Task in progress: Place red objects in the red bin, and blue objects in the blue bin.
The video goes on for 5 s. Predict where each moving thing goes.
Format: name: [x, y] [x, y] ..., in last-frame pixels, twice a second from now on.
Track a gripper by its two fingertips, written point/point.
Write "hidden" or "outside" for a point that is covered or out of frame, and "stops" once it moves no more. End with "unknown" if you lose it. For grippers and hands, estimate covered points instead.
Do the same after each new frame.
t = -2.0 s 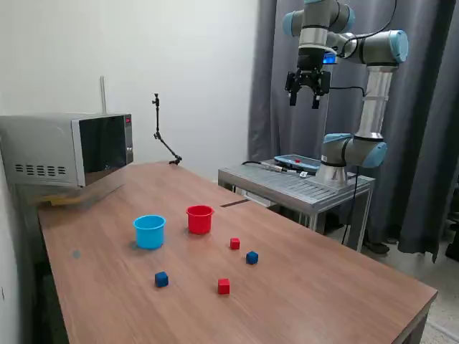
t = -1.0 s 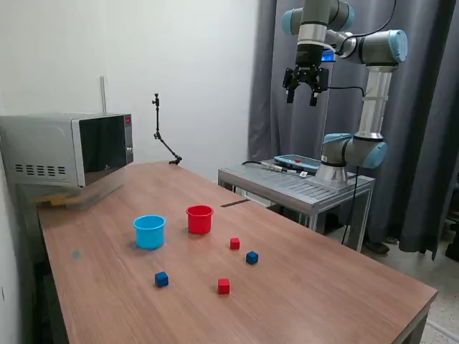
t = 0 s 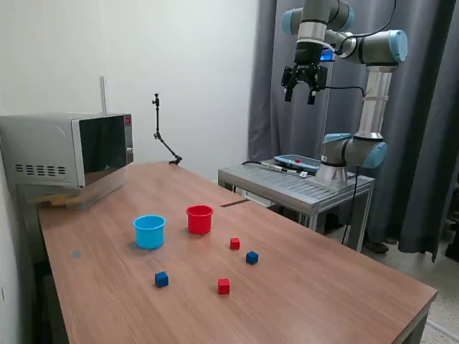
gripper: [288, 102]/[309, 104] [286, 103]/[307, 106] [280, 112]/[301, 115] [261, 119]/[282, 123] [238, 134]/[261, 140] [215, 154]/[239, 163] [196, 184]/[219, 194] [184, 199]/[207, 210] [174, 218]/[195, 230] [160, 222]/[178, 235] [163, 235]/[181, 246]

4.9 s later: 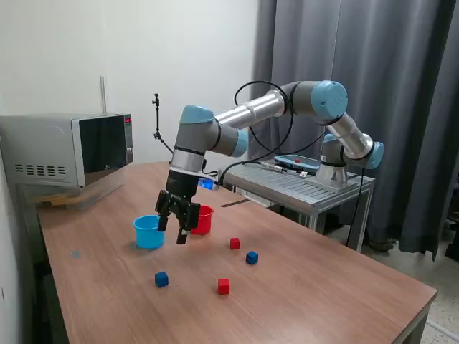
gripper: [162, 232]/[180, 244] [165, 246]/[183, 257] [163, 254]/[181, 266] [161, 262]/[179, 275] [158, 266]/[175, 279] [156, 269]/[173, 282] stops

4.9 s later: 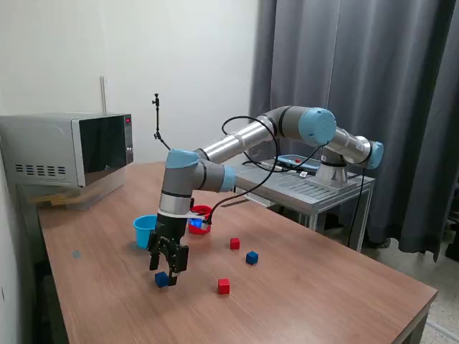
blue cube: [161, 279] [161, 279] [161, 278] [159, 268] [164, 239] [156, 221] [153, 212] [151, 209] [150, 210] hidden hidden
gripper: [154, 271]/[171, 285] [158, 278]/[165, 284] [161, 283]/[161, 283] [158, 270]/[158, 270] [163, 243]/[163, 243] [157, 225]/[157, 225] [152, 215]/[152, 215] [150, 212]/[150, 212] [149, 214]/[149, 214] [148, 215]/[148, 215] [148, 203]/[154, 214]

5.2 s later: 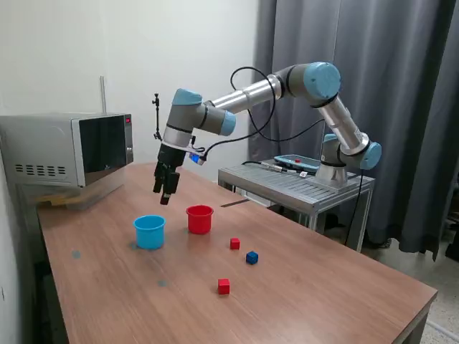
gripper: [156, 195]/[162, 206] [199, 202]/[216, 212] [238, 215]/[260, 224] [256, 221]/[280, 229] [261, 225]/[288, 231] [258, 228]/[284, 234] [255, 233]/[281, 241] [249, 237]/[273, 245] [245, 242]/[269, 249] [245, 245]/[270, 253] [247, 248]/[272, 255]

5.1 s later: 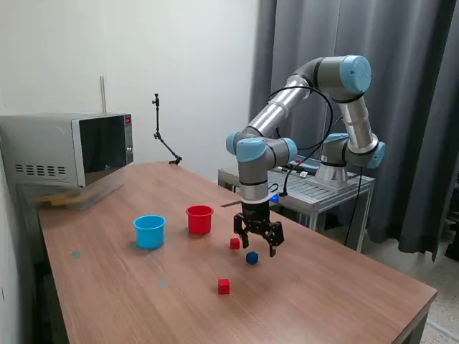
blue cube: [252, 257] [252, 257] [252, 257] [255, 259] [253, 257] [246, 252] [235, 243] [205, 218] [184, 206] [170, 205] [163, 208]
gripper: [247, 248]/[272, 256] [248, 251]/[272, 258] [248, 252]/[272, 259] [260, 260]/[260, 260] [260, 260]/[260, 260] [255, 257]/[255, 257] [238, 244]/[238, 244] [204, 217]/[204, 217] [186, 205]/[186, 205] [171, 206]/[171, 206] [163, 211]/[163, 211]

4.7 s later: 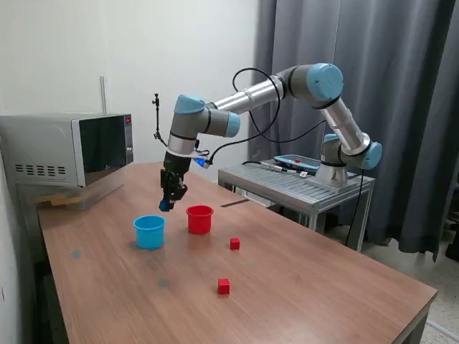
blue cube: [165, 206] [161, 209] [157, 212] hidden hidden hidden hidden hidden hidden hidden hidden
gripper: [167, 208]/[167, 208] [162, 215]/[162, 215] [160, 216]/[160, 216] [153, 205]/[158, 213] [151, 198]/[159, 211] [193, 211]/[212, 222] [232, 225]/[258, 236] [244, 235]/[266, 247] [243, 253]/[260, 268] [241, 266]/[257, 283] [230, 262]/[245, 278]

